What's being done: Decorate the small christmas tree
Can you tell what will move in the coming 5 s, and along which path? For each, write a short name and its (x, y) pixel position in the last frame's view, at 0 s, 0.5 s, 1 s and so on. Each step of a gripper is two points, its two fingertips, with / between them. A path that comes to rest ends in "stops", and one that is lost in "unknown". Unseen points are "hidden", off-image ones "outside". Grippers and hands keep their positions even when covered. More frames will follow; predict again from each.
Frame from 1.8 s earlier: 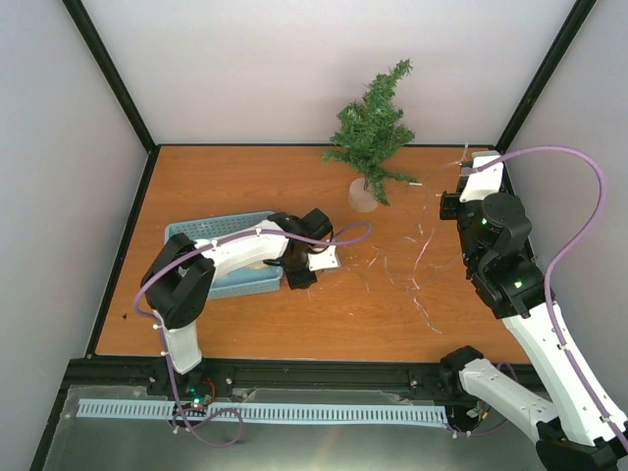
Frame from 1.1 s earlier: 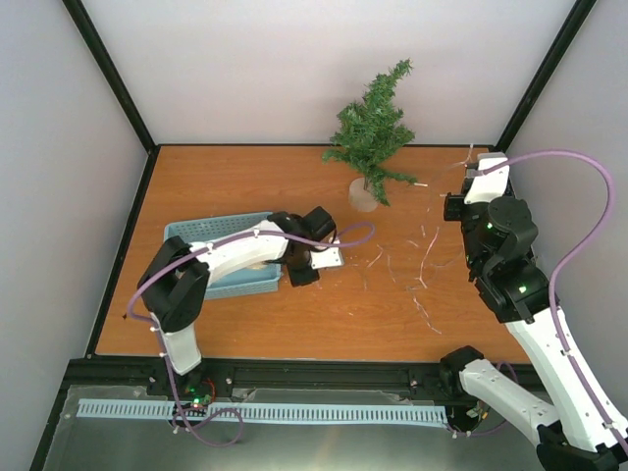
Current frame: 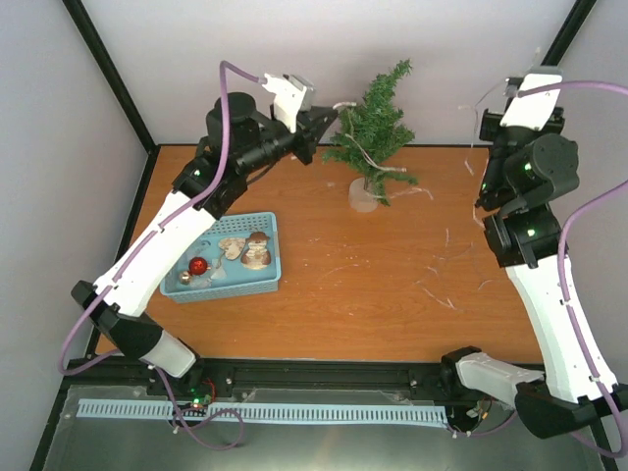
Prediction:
clear string lights: (437, 196) (463, 162) (455, 178) (434, 199) (430, 200) (428, 197) (426, 196) (426, 194) (437, 182) (442, 185) (444, 187)
robot's left gripper: (337, 114)/(337, 114) (356, 60)/(357, 60) (371, 53)/(371, 53) (375, 63)/(375, 63) (375, 62)/(375, 62) (377, 65)/(377, 65) (377, 66)/(378, 66) (376, 63)/(377, 63) (374, 60)/(374, 61) (368, 57)/(371, 59) (366, 85)/(378, 94)
robot's right gripper: (532, 77)/(533, 77) (609, 8)/(611, 9) (577, 49)/(579, 50) (478, 167)/(505, 169) (439, 148)/(462, 142) (403, 146)/(419, 138) (385, 161)/(400, 151) (395, 156)/(396, 155) (442, 105)/(442, 105) (481, 60)/(482, 59) (479, 79)/(480, 79)

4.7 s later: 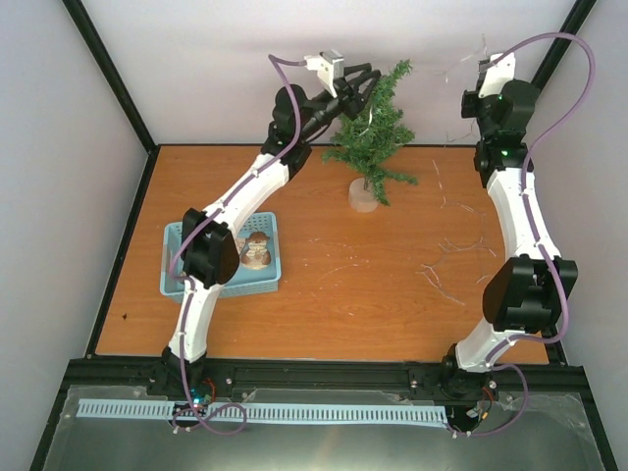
clear string lights: (444, 186) (444, 187) (444, 188) (444, 188) (444, 188) (444, 188) (441, 190) (430, 194) (418, 196) (413, 196) (409, 194)
robot's left gripper: (368, 65)/(376, 71) (359, 86)/(373, 98) (347, 107)/(362, 120) (350, 112)/(360, 120) (361, 113)/(368, 118) (368, 115)/(371, 117) (374, 109)/(374, 109) (373, 100)/(374, 100) (371, 100)/(374, 102) (361, 102)/(373, 108) (340, 133)/(353, 143)
robot's right gripper: (480, 73)/(481, 73) (488, 82)/(489, 82) (487, 110)/(488, 110) (485, 123)/(486, 123) (482, 121)/(482, 121) (480, 122)/(480, 122) (479, 122)/(480, 122) (454, 149)/(455, 149) (415, 160)/(416, 160) (405, 162)/(406, 162) (385, 164)/(386, 163)

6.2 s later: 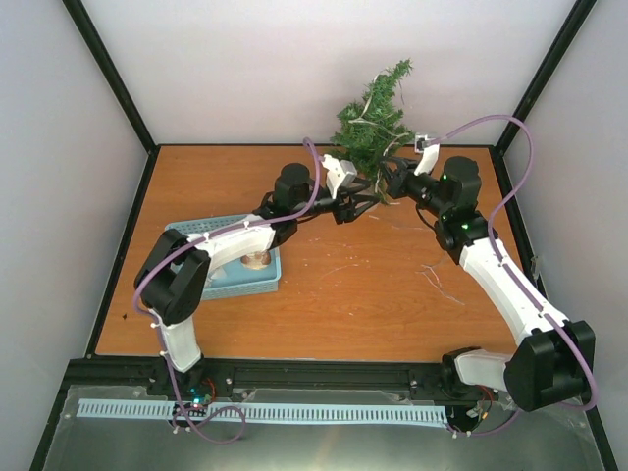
clear string lights: (400, 188) (398, 188) (396, 188) (392, 191) (391, 192) (391, 188) (389, 188) (388, 189) (386, 190) (382, 186) (382, 183)
robot's left gripper: (371, 185)/(379, 200) (379, 181)/(383, 190) (364, 181)/(365, 182) (342, 178)/(342, 178) (334, 181)/(334, 181) (329, 159)/(329, 159) (326, 154)/(326, 154) (324, 153)/(324, 153) (309, 146)/(309, 146) (302, 146)/(302, 146) (300, 148)/(308, 147)
robot's right gripper: (377, 159)/(378, 159) (378, 157)/(378, 157) (381, 159)/(392, 158) (381, 195)/(404, 185) (374, 214)/(393, 198) (358, 234)/(372, 216) (370, 242)/(383, 224) (377, 236)/(382, 228) (375, 230)/(375, 229) (390, 169)/(390, 168) (376, 131)/(376, 130)

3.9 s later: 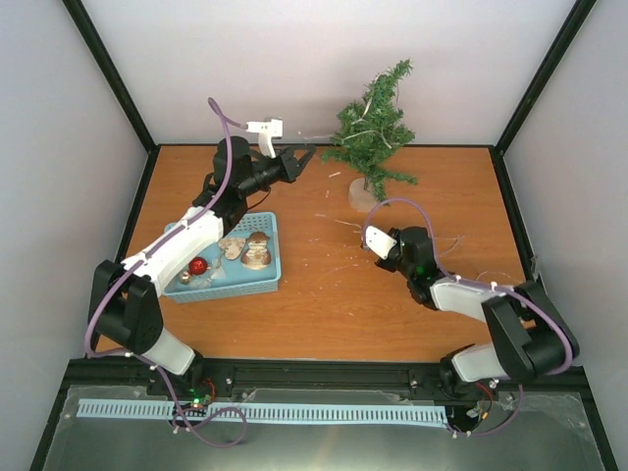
clear string lights: (387, 190) (383, 186) (382, 183) (384, 183) (385, 181) (385, 181) (385, 179) (385, 175) (390, 169) (391, 163) (392, 157)
robot's left gripper: (313, 147)/(313, 147) (302, 146)/(303, 146) (302, 147)/(307, 147) (293, 167)/(305, 171) (311, 171)/(321, 189) (323, 163)/(332, 181) (329, 159)/(335, 173) (333, 160)/(333, 161) (327, 115)/(327, 115) (327, 106)/(327, 106) (330, 106)/(330, 106)
robot's right gripper: (376, 234)/(376, 234) (388, 181)/(388, 181) (379, 130)/(379, 130) (367, 124)/(367, 124) (364, 122)/(364, 121) (363, 115)/(363, 114) (363, 111)/(364, 110) (373, 105)/(373, 104) (410, 70)/(411, 69) (414, 57)/(415, 56) (421, 44)/(421, 44)

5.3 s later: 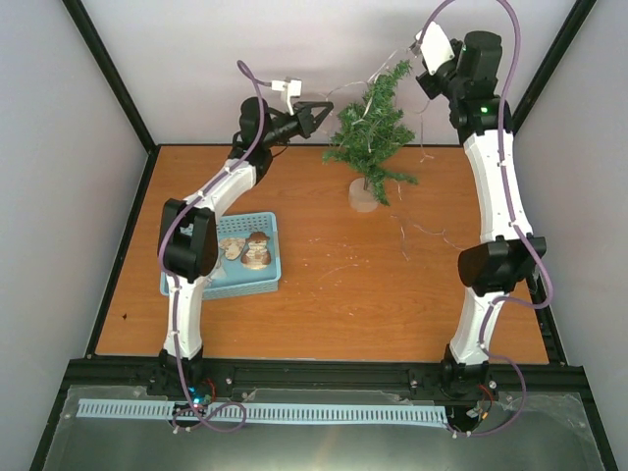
robot's right gripper: (424, 53)/(425, 52) (423, 74)/(423, 74) (428, 80)/(429, 79) (430, 52)/(431, 52) (423, 76)/(423, 76) (424, 88)/(425, 88) (423, 99)/(424, 98) (430, 76)/(431, 76) (427, 55)/(427, 54) (414, 83)/(414, 83) (424, 102)/(425, 102)

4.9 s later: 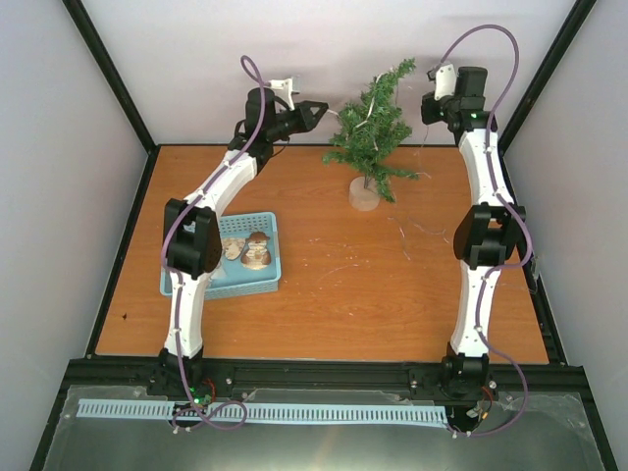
clear string lights: (394, 159) (400, 167) (400, 175) (400, 179) (401, 182) (402, 184) (402, 184) (402, 184) (402, 184) (402, 184) (402, 175)
robot's left gripper: (322, 106)/(325, 106) (315, 120)/(324, 119) (301, 137)/(312, 137) (299, 156)/(311, 158) (310, 178)/(321, 182) (308, 182)/(320, 187) (292, 185)/(305, 196) (276, 195)/(291, 209) (272, 194)/(288, 206) stops
robot's right gripper: (422, 100)/(423, 100) (430, 110)/(431, 110) (417, 149)/(417, 149) (406, 146)/(408, 146) (391, 158)/(399, 158) (397, 169)/(408, 164) (416, 193)/(427, 187) (414, 235)/(422, 227) (412, 240)/(418, 233) (415, 239)/(416, 238) (430, 183)/(431, 182)

